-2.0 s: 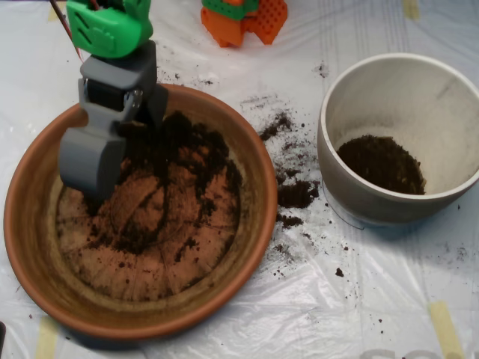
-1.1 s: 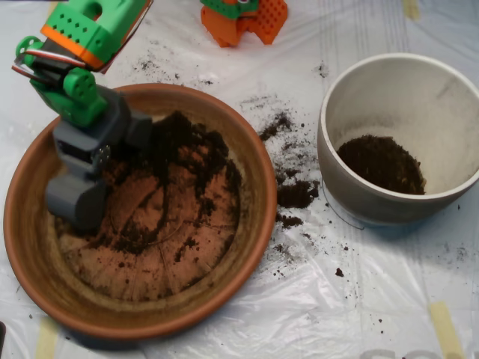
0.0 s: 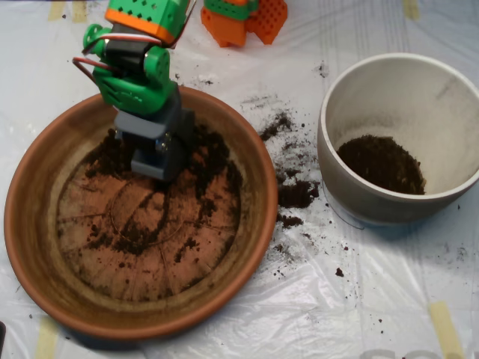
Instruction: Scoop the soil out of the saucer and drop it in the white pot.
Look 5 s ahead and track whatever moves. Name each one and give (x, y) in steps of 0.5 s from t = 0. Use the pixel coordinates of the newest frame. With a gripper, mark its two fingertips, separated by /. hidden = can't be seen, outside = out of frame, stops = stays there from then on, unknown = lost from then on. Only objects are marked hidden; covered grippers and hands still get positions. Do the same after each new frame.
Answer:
gripper: (166, 162)/(165, 165) (171, 158)/(171, 158) (250, 142)/(250, 142) (344, 99)/(344, 99) (385, 102)/(387, 103) (374, 95)/(465, 126) (260, 109)/(270, 154) (174, 116)/(139, 159) (123, 142)/(90, 166) (112, 149)/(89, 161) (113, 165)/(85, 191)

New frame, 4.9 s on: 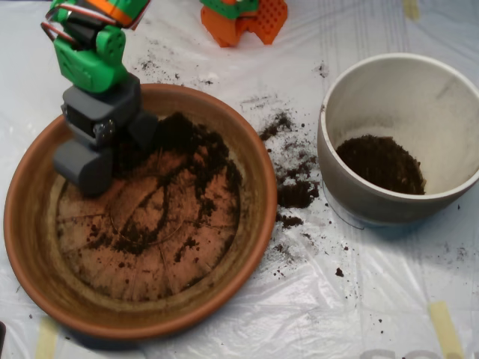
gripper: (116, 159)/(86, 181) (120, 165)/(100, 184) (152, 151)/(152, 151) (174, 159)/(174, 159) (260, 132)/(260, 132) (367, 95)/(367, 95) (393, 94)/(457, 111) (374, 87)/(433, 105) (298, 40)/(327, 33) (285, 54)/(307, 45) (265, 83)/(276, 75)

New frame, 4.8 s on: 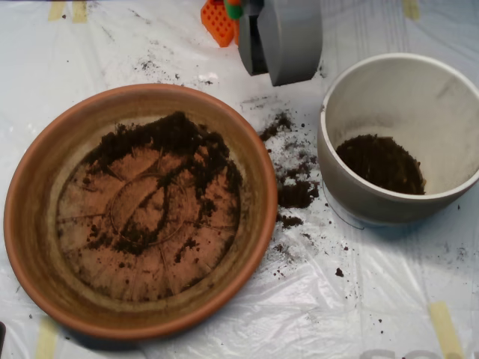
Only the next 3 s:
gripper: (278, 74)/(294, 67) (269, 105)/(276, 103) (294, 122)/(304, 127) (280, 129)/(285, 133) (276, 129)/(279, 131) (291, 124)/(291, 124) (288, 126)/(289, 126)

